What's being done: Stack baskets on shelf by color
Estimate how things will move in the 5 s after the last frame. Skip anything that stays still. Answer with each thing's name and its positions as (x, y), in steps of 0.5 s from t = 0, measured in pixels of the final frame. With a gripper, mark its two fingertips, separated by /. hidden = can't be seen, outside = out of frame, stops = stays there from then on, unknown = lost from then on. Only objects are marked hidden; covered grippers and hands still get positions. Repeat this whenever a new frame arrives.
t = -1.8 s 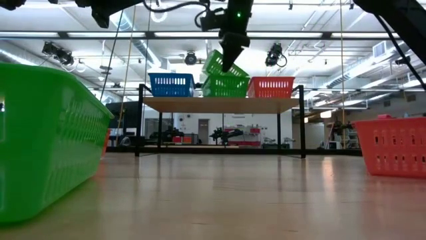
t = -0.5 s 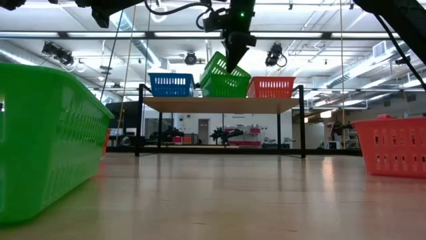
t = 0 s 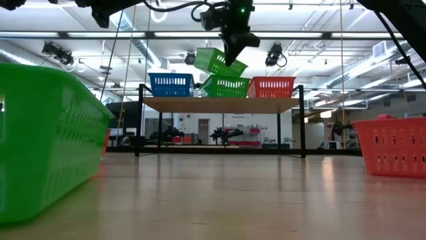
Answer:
green plastic basket: (220, 65) (224, 68) (226, 72) (225, 72) (221, 68) (225, 69) (228, 71) (227, 83) (227, 82) (226, 82) (223, 80)
robot's right gripper: (228, 66)/(227, 66) (232, 69)/(231, 68) (233, 72)/(232, 70) (231, 71)/(230, 69) (229, 66)/(229, 66) (232, 65)/(231, 65) (238, 70)/(237, 69) (229, 70)/(227, 68) (236, 74)/(234, 73) (228, 86)/(227, 86) (216, 83)/(216, 83)

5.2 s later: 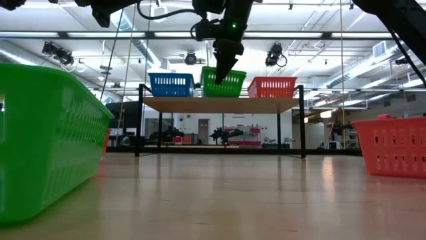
robot's right gripper: (216, 84)/(216, 84) (213, 83)/(213, 83) (213, 83)/(214, 83) (215, 83)/(216, 83) (230, 57)/(232, 58) (245, 68)/(247, 68) (247, 70)/(249, 71) (278, 73)/(278, 73) (275, 88)/(274, 88) (267, 85)/(267, 85) (266, 84)/(265, 84)

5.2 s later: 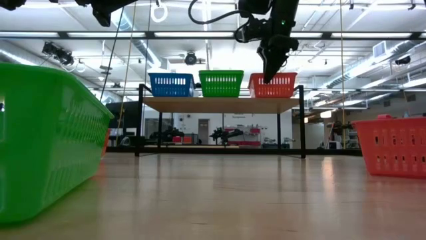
red plastic basket: (395, 147) (395, 147) (395, 147) (395, 147) (395, 147) (395, 147) (395, 147) (395, 147) (395, 147) (391, 141) (371, 110)
robot's left gripper: outside outside outside outside outside outside outside outside outside (139, 15)/outside (142, 14)/outside
robot's right gripper: (266, 84)/(265, 84) (265, 84)/(264, 83) (266, 84)/(264, 83) (265, 84)/(264, 83) (264, 84)/(264, 84) (261, 81)/(261, 80) (275, 49)/(276, 52) (337, 41)/(336, 48) outside/(425, 91) (420, 117)/(411, 120) (407, 161)/(402, 159)

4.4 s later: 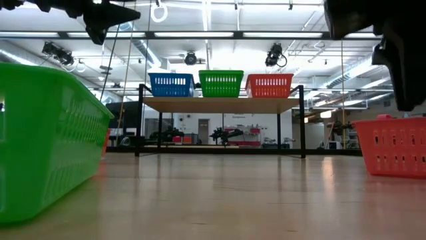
red plastic basket: (395, 147) (375, 116) (354, 85) (292, 41) (267, 50) (268, 64) (269, 71) (269, 79) (268, 83) stops
robot's left gripper: (139, 13)/outside (142, 14)/outside (142, 13)/outside (143, 10)/outside (141, 9)/outside (144, 9)/outside (145, 9)/outside (145, 9)/outside (143, 1)/outside outside (115, 26)/(106, 6)
robot's right gripper: (416, 103)/(408, 109) (415, 163)/(406, 158) (368, 112)/(367, 112) (279, 43)/(279, 43) (267, 59)/(267, 59) (264, 67)/(264, 67) (261, 67)/(261, 68) (264, 70)/(263, 70) (272, 49)/(272, 52) (278, 64)/(275, 70) (264, 102)/(258, 105)

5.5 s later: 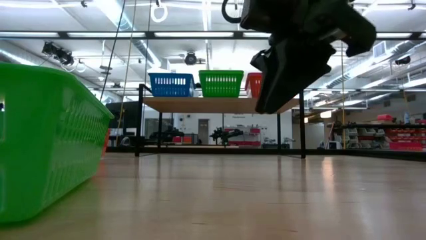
blue plastic basket: hidden hidden hidden hidden hidden hidden hidden hidden (132, 30) (162, 38) (170, 52)
robot's left gripper: outside outside outside outside outside outside outside (77, 34)/(77, 34) (130, 27)/(130, 27) (164, 41)/(164, 41) (168, 54)/(168, 54)
robot's right gripper: (267, 111)/(260, 112) (260, 113)/(254, 114) (260, 112)/(254, 113) (262, 113)/(255, 114) (266, 115)/(259, 116) (265, 116)/(258, 116) (270, 118)/(262, 118) (270, 118)/(262, 118) (283, 134)/(274, 133) (272, 128)/(263, 127) (267, 129)/(259, 128)

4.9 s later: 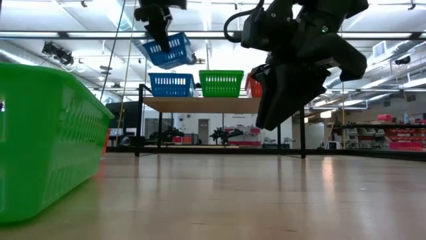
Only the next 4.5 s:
blue plastic basket: (169, 51) (173, 56) (171, 62) (172, 79) (172, 83) stops
robot's left gripper: (169, 52)/(169, 52) (173, 58)/(173, 58) (172, 64)/(172, 64) (172, 66)/(171, 66) (171, 56)/(171, 56) (127, 41)/(126, 37) (86, 61)/(83, 55) (60, 23)/(54, 5) outside outside
robot's right gripper: (268, 129)/(260, 128) (265, 130)/(258, 129) (269, 132)/(261, 130) (269, 132)/(261, 130) (269, 132)/(262, 130) (273, 132)/(265, 132) (275, 133)/(267, 132) (283, 139)/(276, 138) (290, 142)/(283, 140) (298, 142)/(294, 138)

